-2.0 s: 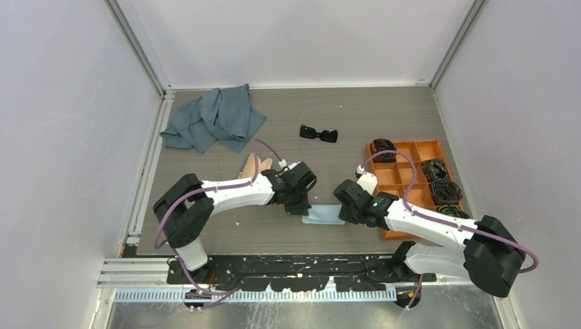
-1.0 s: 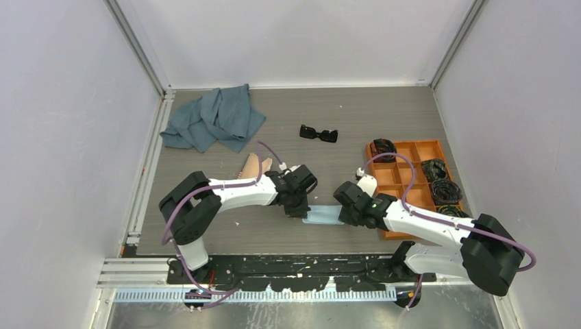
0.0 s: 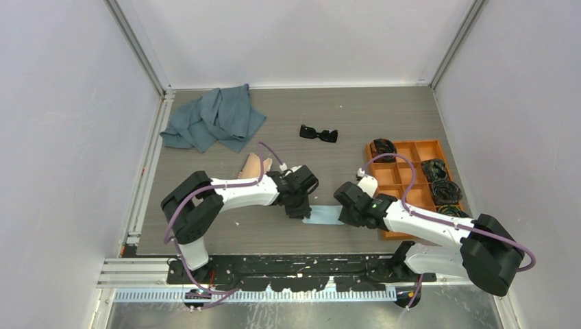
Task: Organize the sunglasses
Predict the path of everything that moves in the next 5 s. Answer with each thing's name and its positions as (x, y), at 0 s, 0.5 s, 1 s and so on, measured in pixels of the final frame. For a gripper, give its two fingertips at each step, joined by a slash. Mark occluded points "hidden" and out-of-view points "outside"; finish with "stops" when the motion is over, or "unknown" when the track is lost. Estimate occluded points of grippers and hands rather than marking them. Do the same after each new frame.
patterned glasses case with tan lining: (253, 175) (253, 175) (253, 175) (253, 175) (253, 175) (253, 175) (254, 175) (255, 175) (255, 176) (257, 178) (269, 186)
robot's left gripper: (303, 217)/(308, 216) (301, 214)/(308, 213) (312, 206)/(317, 205) (308, 204)/(312, 204) (313, 203)/(317, 203) (313, 208)/(316, 208) (310, 207)/(312, 206) (304, 205)/(307, 204) (269, 175)/(286, 171) (265, 175)/(281, 173) (283, 192)/(298, 193)
robot's right gripper: (341, 217)/(346, 218) (341, 214)/(347, 215) (335, 206)/(338, 207) (335, 207)/(337, 207) (327, 198)/(329, 199) (323, 203)/(325, 204) (325, 204)/(328, 205) (336, 208)/(339, 209) (343, 189)/(350, 191) (348, 199)/(355, 202) (347, 199)/(356, 202)

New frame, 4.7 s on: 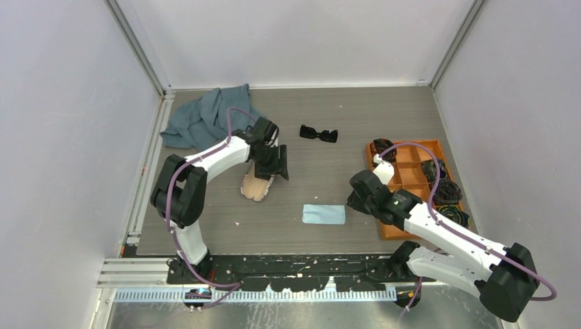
patterned glasses case with tan lining: (260, 180) (279, 193) (280, 192) (281, 191) (284, 185) (283, 176) stops
robot's left gripper: (273, 180)/(288, 179) (287, 198)/(302, 200) (265, 194)/(281, 193) (251, 200)/(262, 197) (260, 189)/(261, 189) (258, 179)/(264, 177) (257, 168)/(268, 165) (286, 210)/(298, 209) (293, 217)/(304, 215) (302, 213)/(310, 211) (306, 212)/(310, 211)
robot's right gripper: (349, 199)/(357, 202) (349, 199)/(357, 202) (348, 199)/(357, 202) (347, 200)/(355, 203) (347, 200)/(356, 203) (347, 200)/(355, 204) (348, 202)/(356, 205) (341, 212)/(350, 215) stops

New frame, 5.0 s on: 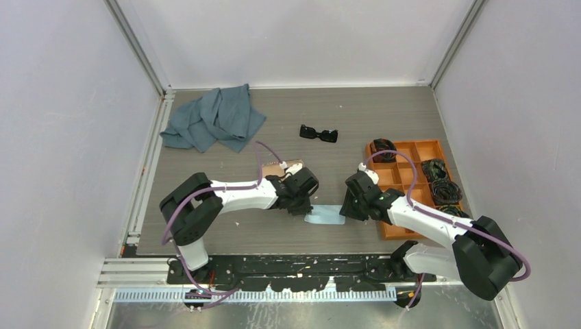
light blue cleaning cloth: (324, 214) (325, 214) (325, 214) (324, 214) (322, 210) (311, 198) (294, 179) (284, 172) (284, 178) (285, 183) (283, 185)
robot's left gripper: (306, 212)/(310, 211) (308, 212)/(309, 212) (308, 212)/(309, 212) (308, 212)/(309, 211) (307, 205)/(308, 205) (301, 197)/(301, 197) (279, 176)/(280, 176) (268, 170)/(268, 170) (269, 175)/(269, 175) (266, 190)/(266, 189) (264, 186)/(265, 186)
robot's right gripper: (341, 213)/(347, 215) (340, 213)/(344, 214) (342, 214)/(342, 214) (339, 212)/(339, 212) (336, 206)/(336, 206) (328, 195)/(328, 195) (309, 176)/(310, 176) (295, 167)/(295, 167) (296, 172)/(296, 172) (301, 184)/(302, 184) (301, 186)/(302, 186)

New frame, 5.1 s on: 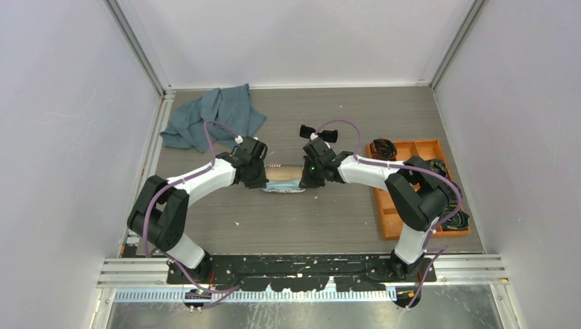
robot's left gripper: (264, 185)/(264, 185) (264, 181)/(265, 180) (263, 184)/(265, 183) (259, 185)/(264, 184) (254, 186)/(260, 185) (253, 189)/(259, 188) (253, 185)/(259, 184) (265, 165)/(272, 164) (263, 176)/(269, 176) (266, 179)/(273, 179) (255, 172)/(263, 171)
robot's right gripper: (301, 185)/(302, 185) (301, 185)/(302, 185) (301, 185)/(302, 185) (302, 186)/(302, 186) (301, 185)/(305, 186) (298, 180)/(305, 181) (311, 166)/(319, 167) (324, 175)/(333, 176) (329, 179)/(338, 180) (332, 178)/(342, 180) (335, 174)/(347, 176)

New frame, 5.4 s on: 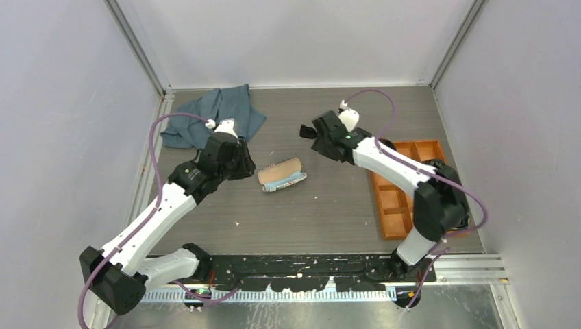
black sunglasses: (319, 134) (319, 134) (319, 134) (319, 134) (318, 139) (318, 143) (318, 146) (317, 147) (317, 148) (324, 149) (322, 151)
robot's left gripper: (244, 167)/(254, 165) (240, 172)/(251, 170) (236, 177)/(247, 175) (232, 181)/(243, 180) (234, 184)/(245, 183) (236, 184)/(247, 183) (235, 185)/(246, 183) (235, 185)/(246, 184) (235, 187)/(246, 185) (237, 188)/(248, 187) (240, 188)/(250, 187)
robot's right gripper: (318, 147)/(329, 152) (311, 122)/(319, 131) (302, 103)/(309, 112) (297, 115)/(305, 124) (301, 132)/(311, 140) (321, 131)/(331, 141) (318, 138)/(329, 149) (314, 141)/(324, 152) (313, 145)/(322, 152) (325, 145)/(335, 151) (321, 149)/(330, 153)

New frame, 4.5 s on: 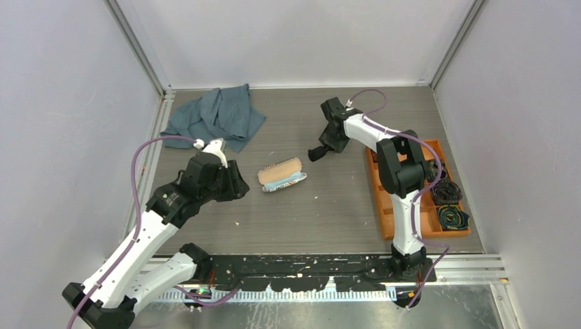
black sunglasses: (324, 149) (322, 151) (319, 151) (317, 152) (324, 154) (306, 162) (282, 170) (282, 176) (285, 186) hidden hidden
robot's left gripper: (237, 188)/(248, 186) (239, 188)/(250, 186) (240, 188)/(251, 187) (240, 189)/(250, 188) (239, 189)/(250, 188) (225, 185)/(237, 182) (217, 188)/(229, 184) (216, 190)/(228, 186) (227, 193)/(239, 189) (231, 193)/(243, 189) (232, 193)/(244, 189)
robot's right gripper: (325, 145)/(335, 151) (322, 148)/(331, 153) (313, 149)/(324, 154) (314, 150)/(321, 153) (320, 152)/(327, 151) (299, 161)/(304, 155) (280, 173)/(281, 166) (279, 177)/(279, 170) (286, 190)/(285, 182) stops

